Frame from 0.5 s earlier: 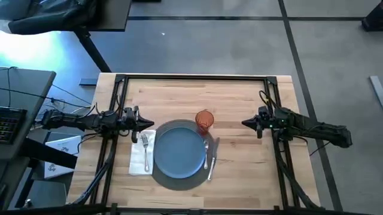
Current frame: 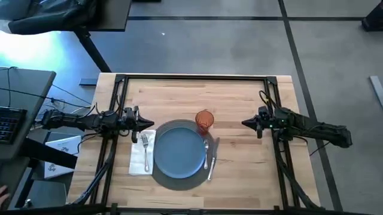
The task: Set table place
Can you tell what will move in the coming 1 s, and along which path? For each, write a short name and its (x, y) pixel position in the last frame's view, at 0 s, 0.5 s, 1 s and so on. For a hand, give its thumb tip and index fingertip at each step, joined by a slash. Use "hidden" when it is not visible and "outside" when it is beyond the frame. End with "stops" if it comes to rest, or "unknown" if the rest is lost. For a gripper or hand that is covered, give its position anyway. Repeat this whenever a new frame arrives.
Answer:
human hand: (6, 187)/(10, 195) (7, 189)/(10, 197) (4, 192)/(6, 202)

